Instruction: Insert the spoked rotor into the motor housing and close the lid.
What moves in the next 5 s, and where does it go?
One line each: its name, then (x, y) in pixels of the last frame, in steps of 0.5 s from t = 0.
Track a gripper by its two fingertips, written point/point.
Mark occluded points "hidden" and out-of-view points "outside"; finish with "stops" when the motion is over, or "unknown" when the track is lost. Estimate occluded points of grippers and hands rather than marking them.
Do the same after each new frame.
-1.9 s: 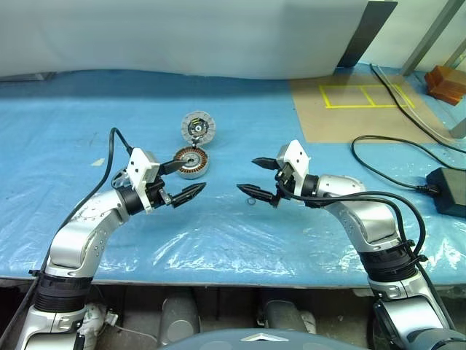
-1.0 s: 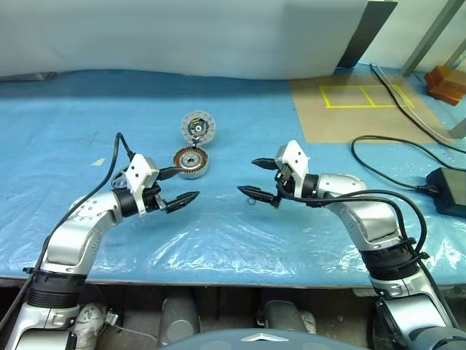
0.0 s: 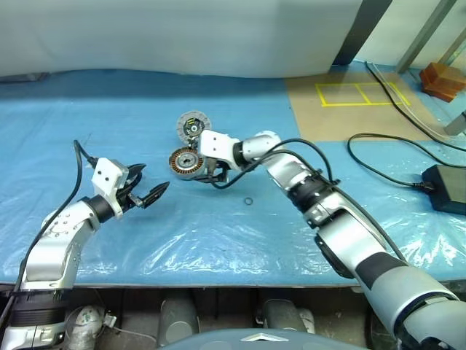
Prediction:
motor housing with copper coils: (187, 163) (186, 163) (185, 163) (184, 164) (185, 165) (203, 182) (198, 193) stops
round gray motor lid: (194, 128) (194, 128) (191, 128) (188, 128) (186, 128) (197, 144) (194, 154) (198, 154) stops
left gripper: (146, 165)/(170, 182) (143, 171)/(170, 188) (143, 174)/(170, 190) (142, 177)/(169, 191) (142, 179)/(169, 192) (145, 175)/(172, 188) (150, 173)/(176, 187) (153, 174)/(177, 189) (164, 175)/(186, 193) (169, 177)/(191, 196) (173, 178)/(193, 198)
right gripper: (191, 152)/(185, 178) (173, 155)/(170, 176) (176, 158)/(174, 178) (179, 162)/(177, 179) (185, 166)/(183, 180) (204, 180)/(207, 197) (199, 190)/(201, 206) (201, 184)/(202, 207) (236, 173)/(228, 194) (246, 178)/(238, 194) (249, 187)/(243, 199)

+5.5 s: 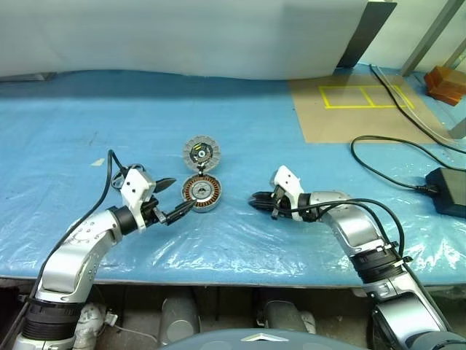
small metal ring washer: (251, 201) (232, 178) (211, 182) (196, 190) stops
left gripper: (176, 179)/(196, 201) (173, 178)/(193, 199) (171, 184)/(191, 205) (170, 188)/(189, 211) (171, 188)/(191, 210) stops
right gripper: (251, 195)/(248, 203) (233, 174)/(230, 180) (213, 178)/(210, 184) (199, 186)/(196, 192) stops

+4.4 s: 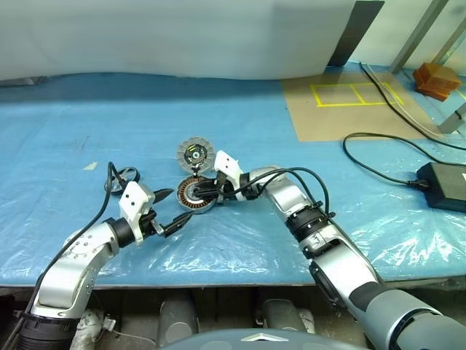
left gripper: (174, 190)/(194, 211) (173, 190)/(194, 211) (173, 187)/(194, 209) (175, 187)/(194, 209) (174, 190)/(194, 211) (174, 190)/(194, 211) (175, 190)/(195, 211) (175, 190)/(195, 211) (175, 190)/(195, 211) (175, 190)/(195, 211) (165, 184)/(187, 203)
right gripper: (196, 187)/(193, 193) (196, 187)/(193, 193) (197, 180)/(192, 198) (194, 179)/(188, 193) (191, 186)/(189, 189) (194, 189)/(191, 192) (189, 181)/(187, 184) (186, 192)/(184, 195) (186, 187)/(184, 190) (186, 182)/(184, 185) (187, 172)/(185, 175)

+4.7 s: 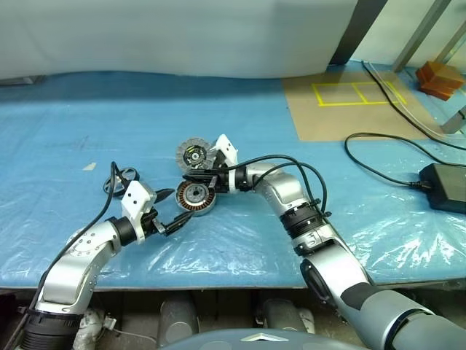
left gripper: (175, 190)/(195, 211) (159, 179)/(181, 198) (143, 168)/(167, 185) (119, 148)/(143, 168) (114, 144)/(132, 168) (120, 153)/(134, 177) (124, 161)/(135, 183) (124, 164)/(133, 183) (124, 168)/(131, 182) (124, 170)/(130, 183) (124, 172)/(130, 183)
right gripper: (184, 174)/(182, 177) (188, 171)/(186, 174) (193, 168)/(191, 170) (207, 168)/(205, 171) (218, 170)/(216, 173) (225, 170)/(223, 173) (227, 171)/(225, 174) (226, 173)/(224, 176) (226, 175)/(224, 178) stops

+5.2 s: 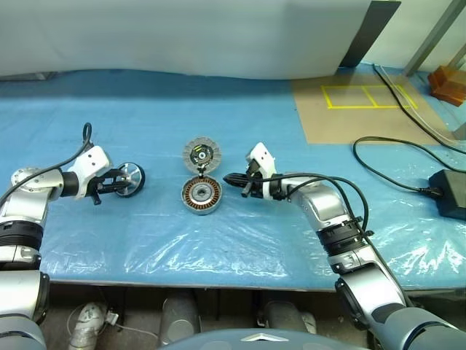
motor housing with copper coils: (202, 195) (202, 195) (205, 193) (212, 192) (213, 192) (213, 192) (213, 191) (213, 191) (214, 190) stops
spoked rotor: (129, 179) (162, 184) (194, 186) (202, 185) (208, 184) (211, 185) (212, 187) (213, 188) (214, 187) stops
left gripper: (126, 173)/(132, 184) (159, 177)/(164, 189) (190, 179)/(194, 192) (198, 177)/(202, 190) (205, 176)/(208, 189) (205, 173)/(209, 188) (205, 171)/(209, 186) (197, 169)/(202, 184) (164, 169)/(174, 179) (177, 156)/(185, 167) (191, 144)/(195, 154)
right gripper: (225, 176)/(223, 179) (235, 171)/(234, 174) (244, 167)/(242, 170) (246, 170)/(244, 173) (246, 171)/(243, 174) (246, 171)/(244, 174) (246, 172)/(244, 175) (239, 172)/(237, 175) (203, 174)/(201, 177) (218, 175)/(216, 177) (232, 175)/(230, 178)

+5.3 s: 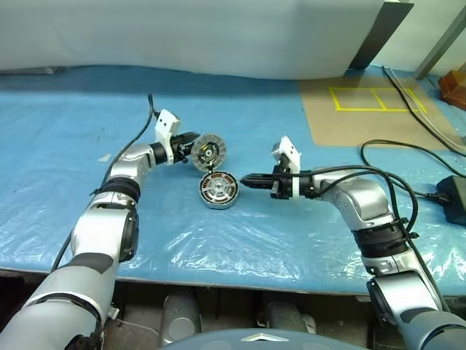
motor housing with copper coils: (218, 190) (220, 191) (218, 192) (214, 192) (212, 192) (210, 192) (210, 191) (207, 189) stops
round gray motor lid: (208, 152) (219, 180) (218, 186) (215, 187) (213, 187) (211, 187) (210, 187) (207, 186) stops
left gripper: (201, 135)/(205, 147) (225, 165)/(226, 180) (227, 139)/(230, 159) (205, 144)/(212, 161) (181, 163)/(192, 176) (164, 178)/(178, 188) (164, 176)/(177, 187) (165, 176)/(179, 185) (167, 175)/(181, 184) stops
right gripper: (242, 179)/(240, 182) (246, 184)/(244, 186) (238, 175)/(236, 177) (226, 170)/(223, 178) (217, 169)/(212, 185) (210, 168)/(203, 192) (207, 172)/(203, 195) (203, 170)/(199, 193) (200, 168)/(195, 190) (200, 168)/(195, 189) (204, 169)/(197, 190)

